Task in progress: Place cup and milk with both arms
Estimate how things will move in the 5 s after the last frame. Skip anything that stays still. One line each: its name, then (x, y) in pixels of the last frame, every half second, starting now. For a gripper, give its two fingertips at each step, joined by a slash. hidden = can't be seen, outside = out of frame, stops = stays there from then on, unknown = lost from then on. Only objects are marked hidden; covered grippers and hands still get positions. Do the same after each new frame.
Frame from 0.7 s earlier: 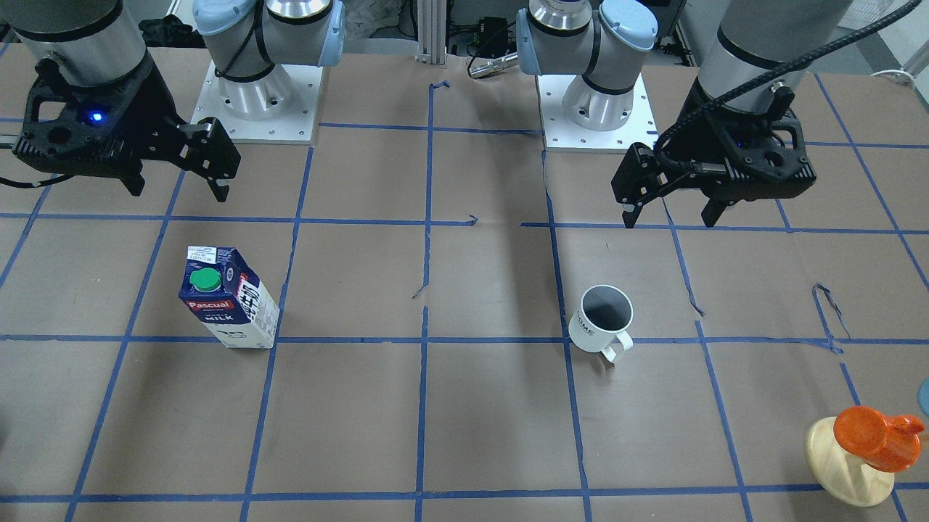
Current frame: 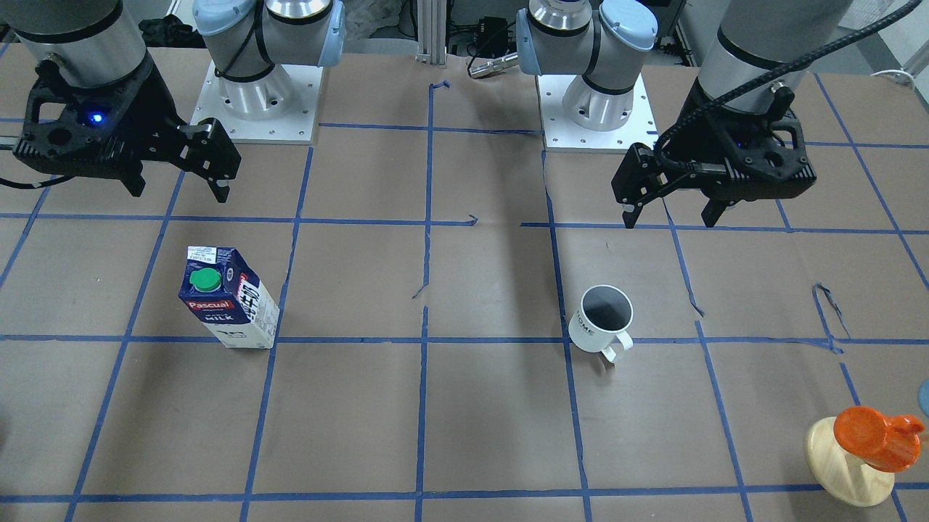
white mug: (602, 320) (602, 320) (602, 320) (602, 320) (602, 320) (602, 320) (601, 320) (598, 320) (569, 322) (511, 322) (451, 316)
robot's left gripper: (703, 225)/(631, 225) (702, 224)/(630, 225) (698, 226)/(627, 226) (696, 229)/(625, 229) (682, 265)/(618, 266) (673, 306)/(618, 307) (650, 319)/(599, 319) (624, 329)/(606, 329) (608, 331)/(606, 331) (510, 322)/(508, 322) (451, 316)/(449, 316)
robot's right gripper: (199, 195)/(114, 186) (198, 196)/(113, 186) (199, 196)/(113, 187) (197, 198)/(111, 188) (197, 209)/(111, 199) (206, 270)/(126, 262) (214, 297)/(139, 292) (213, 301)/(142, 297) (219, 298)/(151, 294) (211, 300)/(164, 296) (207, 301)/(169, 298)

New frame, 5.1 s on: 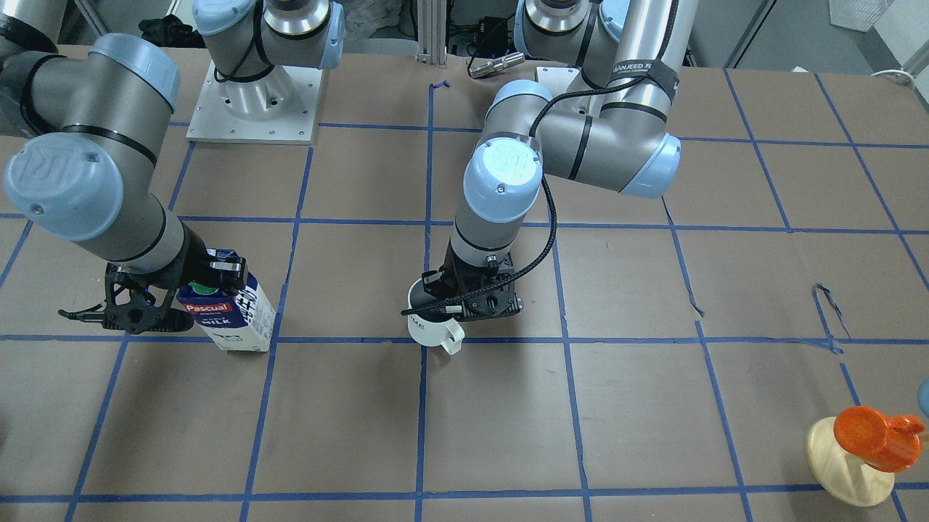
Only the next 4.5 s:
blue and white milk carton: (226, 302) (264, 302) (303, 302) (348, 304) (364, 305) stops
robot's left gripper: (449, 318)/(446, 318) (464, 321)/(446, 324) (575, 314)/(515, 320) (667, 291)/(603, 294) (684, 248)/(615, 247) (685, 242)/(617, 240) stops
robot's right gripper: (205, 301)/(166, 298) (210, 300)/(170, 298) (284, 294)/(245, 292) (344, 295)/(307, 290) (366, 305)/(329, 299) (369, 306)/(331, 301) (379, 300)/(314, 292) (363, 218)/(287, 210) (292, 203)/(209, 196) (203, 198)/(114, 190)

